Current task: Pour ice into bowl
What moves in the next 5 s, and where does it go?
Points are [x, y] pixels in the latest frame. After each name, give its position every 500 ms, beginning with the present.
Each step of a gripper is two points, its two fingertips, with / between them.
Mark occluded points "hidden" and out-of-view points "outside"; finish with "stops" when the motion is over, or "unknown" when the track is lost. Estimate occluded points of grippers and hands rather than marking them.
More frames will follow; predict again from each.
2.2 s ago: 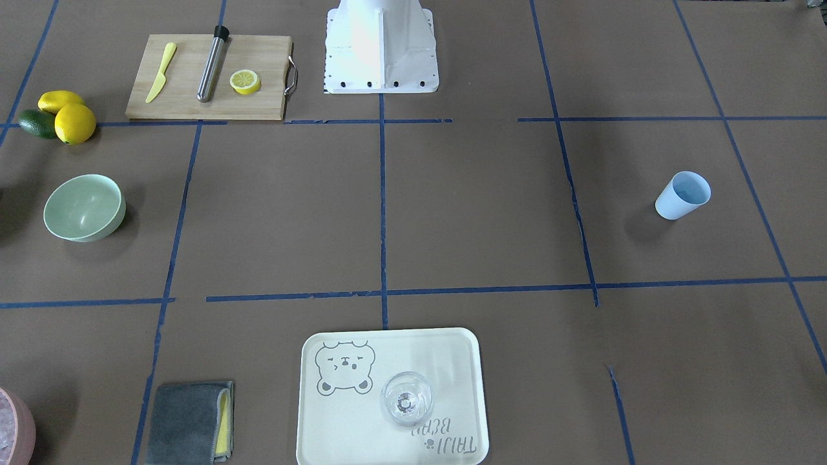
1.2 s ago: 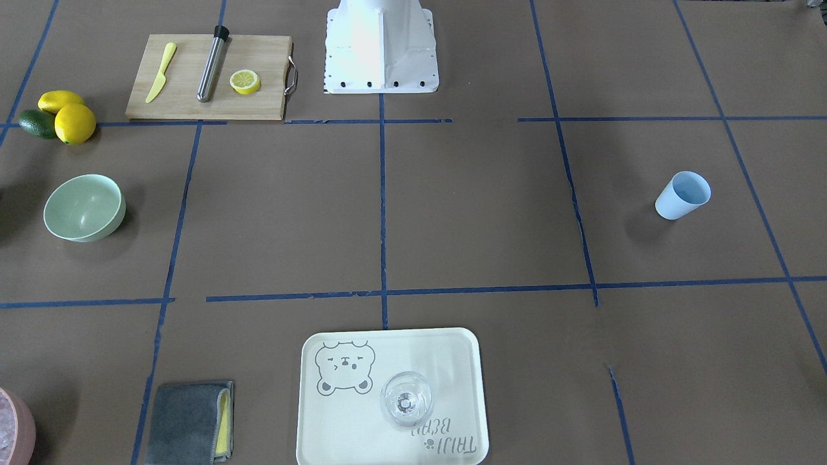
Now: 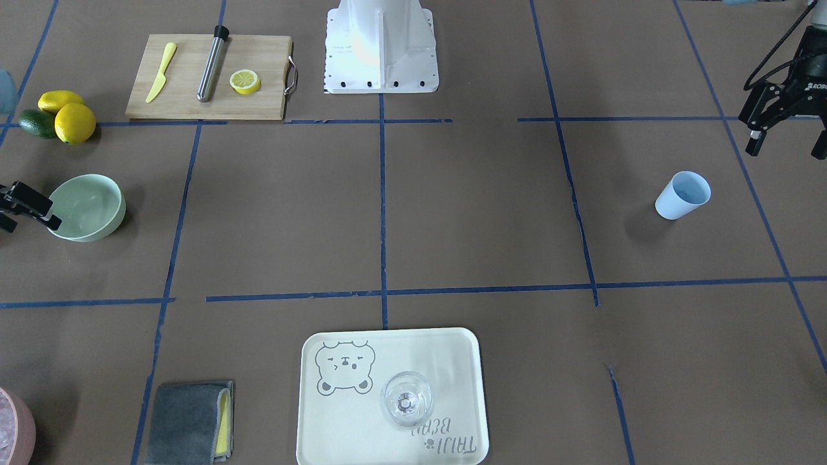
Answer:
green bowl: [84, 208] [84, 208] [86, 207] [93, 205] [135, 200] [178, 194] [229, 186] [279, 178] [298, 177] [314, 176] [339, 173]
robot's left gripper: [817, 157]/[755, 154] [810, 159]/[749, 157] [803, 160]/[743, 157] [773, 169]/[716, 166] [737, 165]/[686, 164] [731, 171]/[686, 170] [713, 174]/[671, 173] [705, 182]/[664, 183] [700, 199]/[658, 201] [696, 206]/[656, 209] [699, 208]/[663, 211]
robot's right gripper: [57, 227]/[16, 229] [76, 211]/[37, 214] [82, 212]/[52, 215] [72, 212]/[68, 213] [87, 205]/[86, 205] [147, 203]/[145, 204] [214, 190]/[213, 190] [255, 183]/[253, 183] [283, 180]/[281, 180] [287, 180]/[285, 180] [292, 177]/[291, 177]

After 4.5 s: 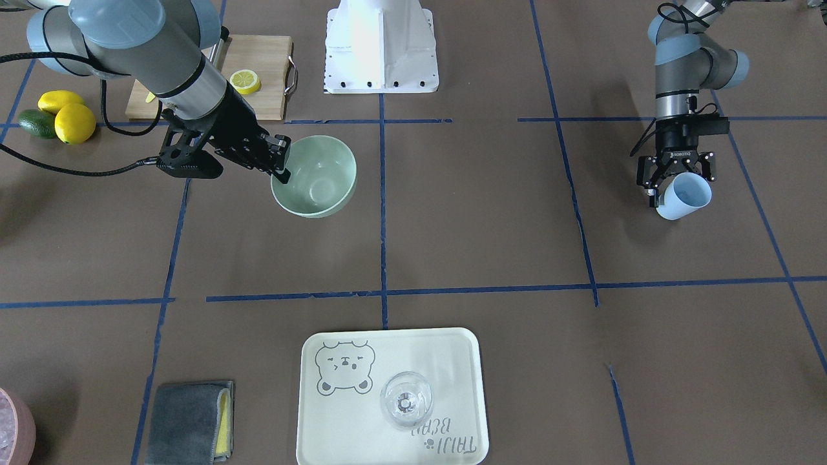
green bowl: [314, 176] [342, 173] [369, 169] [411, 177] [458, 193] stops
light blue cup: [684, 195] [681, 192] [678, 190] [679, 185] [679, 179] [656, 187] [625, 189] [564, 174] [521, 165] stops
clear ice cubes: hidden hidden hidden hidden hidden hidden [625, 196] [564, 178] [519, 171] hidden hidden
robot's left gripper: [696, 206]/[656, 209] [700, 208]/[664, 211] [694, 207]/[663, 208] [691, 200]/[658, 199] [696, 195]/[658, 194] [678, 200]/[637, 197] [649, 210]/[607, 212] [586, 190]/[547, 194] [542, 177]/[508, 185] [538, 172]/[514, 184] [532, 169]/[522, 183]
robot's right gripper: [287, 180]/[286, 180] [293, 177]/[291, 177] [324, 170]/[323, 170] [388, 182]/[386, 182] [428, 195]/[427, 195] [443, 190]/[426, 190] [419, 187]/[376, 186] [365, 184]/[321, 184] [347, 181]/[303, 183] stops

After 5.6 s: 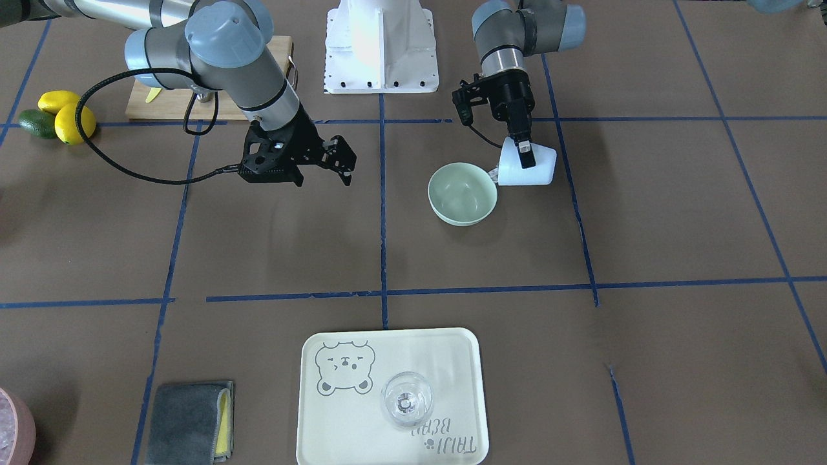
light blue cup: [526, 163] [526, 163] [526, 164] [525, 162] [529, 157] [534, 153] [570, 163] [607, 173] [633, 180] [660, 184] [693, 188]
clear ice cubes: [498, 173] [475, 188] [455, 201] [455, 201] [455, 201] [455, 201] [455, 201] [455, 201] [458, 202] [466, 201] [457, 196]
robot's left gripper: [530, 169]/[531, 182] [528, 171]/[534, 183] [528, 170]/[534, 183] [527, 169]/[532, 181] [523, 168]/[527, 176] [535, 166]/[536, 170] [573, 182]/[563, 181] [620, 196]/[596, 191] [658, 206]/[620, 197] [680, 210]/[638, 200] [720, 209]/[676, 201]
robot's right gripper: [347, 182]/[303, 184] [348, 182]/[304, 183] [348, 182]/[304, 183] [348, 182]/[304, 183] [349, 181]/[305, 182] [366, 177]/[322, 180] [421, 184]/[376, 185] [452, 198]/[409, 197] [454, 200]/[418, 199] [441, 200]/[438, 200] [447, 192]/[445, 192]

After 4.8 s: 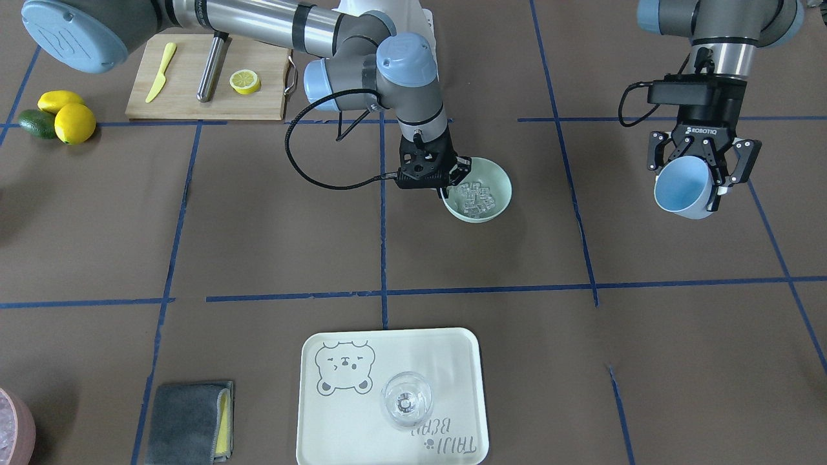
green bowl: [477, 190] [426, 183] [375, 177] [323, 180] [267, 184] [221, 185] [206, 180] [187, 177] [157, 177] [107, 184] [96, 189]
light blue cup: [685, 187] [707, 188] [728, 188] [711, 189] [688, 193] [678, 199] stops
clear ice cubes: [474, 199] [427, 192] [380, 185] [331, 189] [277, 193] [232, 192] [217, 188] [199, 184] [170, 183] [122, 189] [110, 193]
robot's left gripper: [709, 211]/[666, 202] [723, 206]/[679, 198] [742, 208]/[706, 200] [709, 206]/[678, 201] [692, 211]/[662, 209] [691, 214]/[658, 212] [702, 203]/[660, 200] [710, 179]/[665, 173] [726, 169]/[677, 161] [750, 172]/[696, 162] [766, 178]/[708, 169]
robot's right gripper: [445, 196]/[443, 196] [428, 185]/[425, 186] [353, 183]/[351, 184] [273, 193]/[271, 194] [222, 200]/[220, 200] [193, 195]/[191, 195] [183, 192]/[181, 192] [175, 189]/[173, 190] [130, 183]/[128, 183] [79, 196]/[77, 197] [60, 199]/[48, 201]

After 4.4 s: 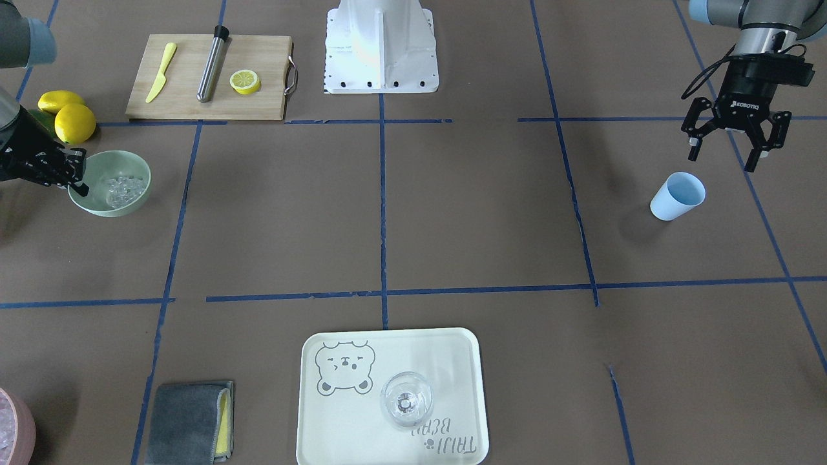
green bowl: [109, 183] [98, 188] [87, 193] stops
clear ice cubes: [124, 189] [113, 192] [101, 196] stops
robot's left gripper: [746, 171]/[693, 162] [762, 175]/[706, 166] [792, 195]/[729, 186] outside/[794, 200] outside outside outside outside outside stops
robot's right gripper: [87, 193]/[85, 194] [60, 200]/[56, 201] [38, 193]/outside outside outside outside outside outside outside stops

